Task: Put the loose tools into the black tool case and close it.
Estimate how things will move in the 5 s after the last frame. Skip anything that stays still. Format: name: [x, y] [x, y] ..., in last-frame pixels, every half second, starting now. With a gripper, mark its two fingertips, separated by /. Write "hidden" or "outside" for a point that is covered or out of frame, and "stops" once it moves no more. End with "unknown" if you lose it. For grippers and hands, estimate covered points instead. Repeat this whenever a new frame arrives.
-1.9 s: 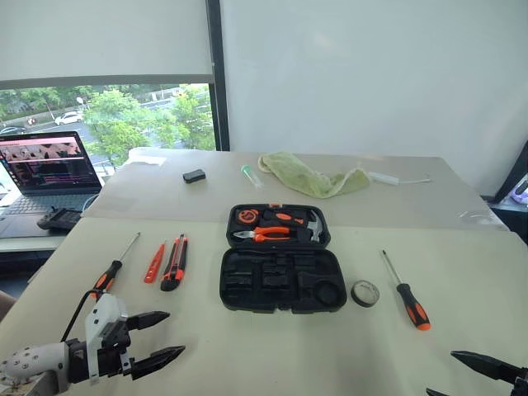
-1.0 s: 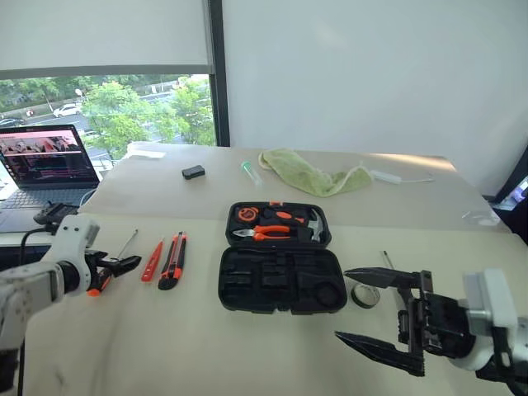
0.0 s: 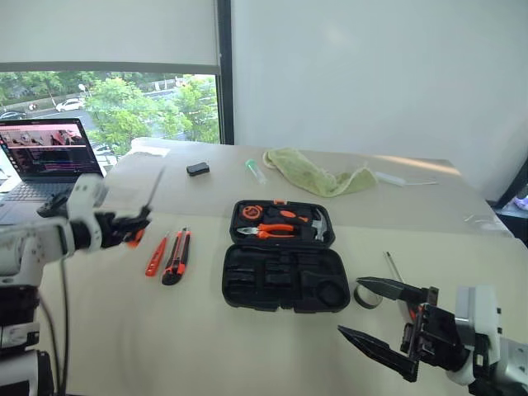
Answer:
orange and black flathead screwdriver: [144, 213] [251, 241] [266, 257] [269, 255] [270, 253] [271, 253] [271, 253] [271, 253] [271, 253] [271, 253] [264, 254]
orange and black Phillips screwdriver: [412, 296] [412, 296] [412, 296] [412, 296] [412, 296] [412, 296] [412, 296] [412, 296] [412, 296] [417, 297] [340, 223]
left gripper: [145, 218]/[151, 221] [244, 240]/[251, 247] [261, 255]/[265, 262] [262, 252]/[266, 260] [264, 234]/[268, 241] [271, 245]/[274, 249] [274, 252]/[277, 255] [262, 250]/[264, 266] [274, 255]/[276, 295] [277, 257]/[282, 301] [246, 250]/[251, 286]
right gripper: [356, 280]/[337, 327] [392, 308]/[363, 344] [409, 320]/[375, 354] [406, 318]/[373, 353] [405, 320]/[371, 355] [404, 320]/[370, 356] [420, 301]/[381, 326] [439, 286]/[404, 300] [429, 289]/[400, 294] [426, 298]/[410, 303] [344, 224]/[340, 233]

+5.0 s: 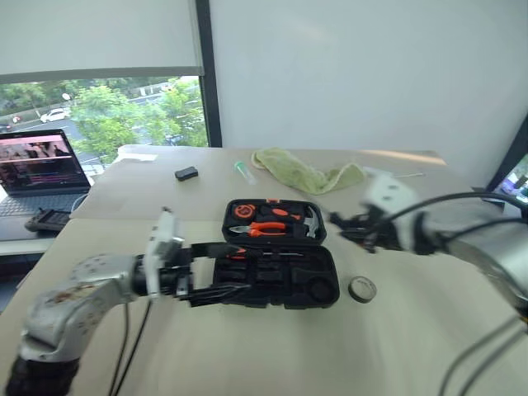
orange and black Phillips screwdriver: [340, 223] [299, 261] [299, 263] [299, 264] [294, 265] [294, 267] [296, 267] [297, 266] [297, 266] [302, 267] [302, 267]
orange voltage tester pen: hidden [154, 262] [154, 262] [154, 262] [154, 262] [154, 262] [154, 262] [154, 262] [159, 258] [171, 234] [264, 268]
left gripper: [246, 250]/[251, 286] [203, 256]/[210, 292] [201, 256]/[209, 293] [202, 254]/[211, 290] [201, 253]/[212, 287] [198, 258]/[210, 291] [160, 250]/[184, 268] [149, 257]/[163, 263] [155, 261]/[163, 265] [169, 237]/[176, 240] [248, 265]/[252, 272]
right gripper: [344, 224]/[340, 233] [314, 256]/[313, 266] [314, 258]/[311, 268] [297, 242]/[292, 250] [292, 253]/[288, 258] [290, 263]/[287, 267] [311, 261]/[302, 295] [324, 259]/[312, 305] [327, 260]/[314, 305] [332, 262]/[316, 307] [367, 279]/[345, 322]

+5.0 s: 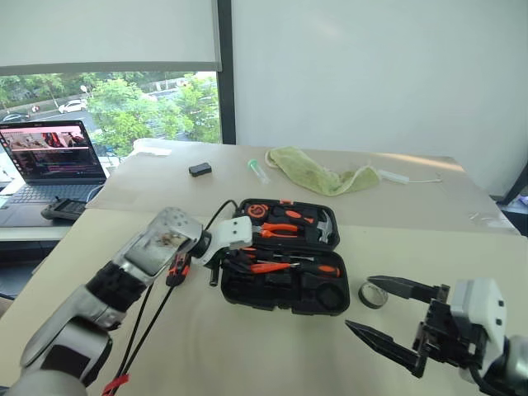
left gripper: [248, 265]/[252, 272] [244, 264]/[248, 272] [242, 264]/[246, 271] [241, 263]/[244, 270] [241, 264]/[245, 271] [244, 269]/[247, 277] [247, 259]/[250, 268] [255, 241]/[260, 247] [266, 265]/[270, 269] [258, 267]/[262, 271] [229, 245]/[243, 262]
right gripper: [367, 279]/[345, 322] [378, 285]/[354, 330] [382, 288]/[357, 334] [383, 289]/[359, 335] [384, 290]/[360, 337] [384, 290]/[360, 337] [384, 290]/[360, 336] [383, 290]/[359, 336] [382, 291]/[357, 336] [380, 289]/[356, 336] [370, 285]/[348, 329]

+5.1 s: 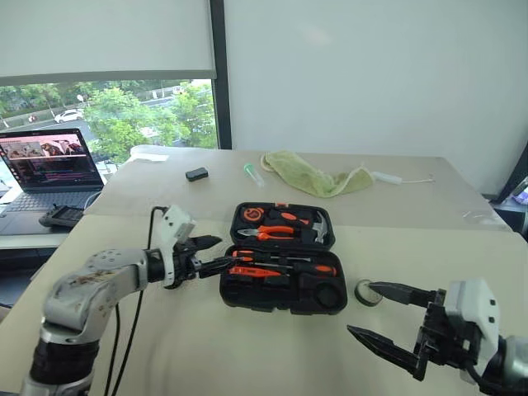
orange and black utility knife: [176, 262] [182, 261] [199, 246] [217, 229] [262, 273] [276, 290] [276, 291] [274, 293] [271, 295] stops
left gripper: [222, 239]/[238, 260] [182, 258]/[203, 263] [198, 243]/[216, 248] [219, 226]/[228, 232] [246, 273]/[252, 283] [259, 287]/[266, 300] [258, 283]/[264, 299] [272, 273]/[278, 279] [272, 280]/[276, 285] [263, 266]/[268, 279] [260, 266]/[265, 292]
right gripper: [368, 285]/[346, 327] [354, 280]/[340, 329] [353, 278]/[338, 327] [352, 276]/[336, 324] [386, 311]/[365, 356] [408, 323]/[382, 368] [406, 324]/[381, 370] [402, 317]/[378, 363] [401, 309]/[375, 350] [394, 287]/[367, 313] [376, 284]/[359, 303]

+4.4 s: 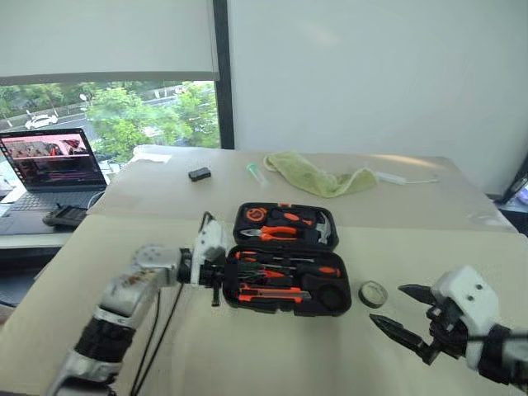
orange and black flathead screwdriver: [269, 257] [269, 257] [269, 257] [269, 257] [269, 257] [269, 257] [269, 257] [269, 257] [265, 264] [263, 278] [263, 276]
orange and black Phillips screwdriver: [302, 267] [302, 267] [302, 267] [302, 267] [302, 267] [302, 267] [302, 267] [302, 267] [299, 277] [297, 291] [299, 288]
orange voltage tester pen: [260, 271] [260, 271] [260, 271] [260, 271] [260, 271] [260, 271] [260, 271] [260, 271] [255, 281] [252, 297] [254, 294]
orange and black utility knife: [270, 294] [270, 294] [270, 294] [270, 294] [270, 294] [270, 294] [270, 294] [270, 294] [264, 304] [263, 322] [266, 318]
roll of black tape: [370, 294] [365, 288] [360, 282] [346, 285] [332, 293] [331, 295] [331, 295] [331, 295] [329, 308] [332, 325] [335, 321]
black tool case: [285, 258] [285, 258] [285, 258] [285, 258] [285, 258] [285, 258] [285, 258] [285, 258] [281, 266] [281, 275] [283, 272]
left gripper: [264, 266]/[268, 276] [261, 266]/[266, 290] [257, 266]/[264, 303] [254, 266]/[262, 310] [251, 264]/[260, 307] [234, 241]/[252, 263] [225, 222]/[240, 225] [236, 217]/[242, 222] [234, 221]/[237, 227] [228, 228]/[230, 235] [222, 228]/[224, 234]
right gripper: [398, 287]/[369, 315] [380, 285]/[361, 305] [362, 283]/[352, 295] [340, 288]/[336, 296] [329, 293]/[324, 303] [336, 257]/[326, 268] [352, 231]/[331, 239] [333, 229]/[323, 234] [334, 237]/[329, 242] [338, 247]/[333, 251] [348, 255]/[343, 261]

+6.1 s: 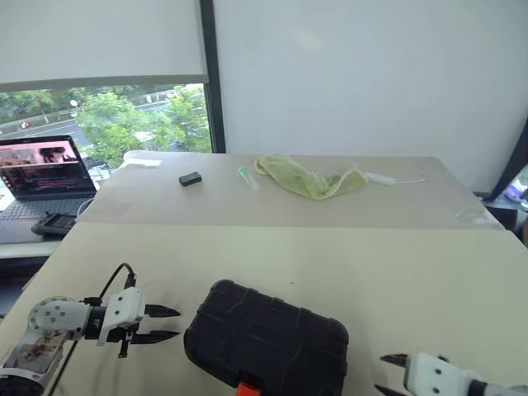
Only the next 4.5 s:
black tool case: [267, 343] [267, 343] [266, 331] [272, 276] [272, 274] [272, 274] [274, 266] stops
left gripper: [181, 314]/[180, 333] [198, 292]/[200, 309] [196, 306]/[196, 312] [208, 273]/[208, 278] [189, 232]/[201, 240] [251, 243]/[253, 267] [255, 243]/[256, 267] [257, 247]/[257, 276] stops
right gripper: [380, 358]/[374, 385] [355, 359]/[352, 366] [341, 339]/[339, 345] [331, 252]/[328, 257] [357, 262]/[342, 278] [310, 300]/[285, 321] [331, 281]/[306, 298] [311, 290]/[285, 307] [295, 287]/[275, 303] [291, 286]/[272, 302]

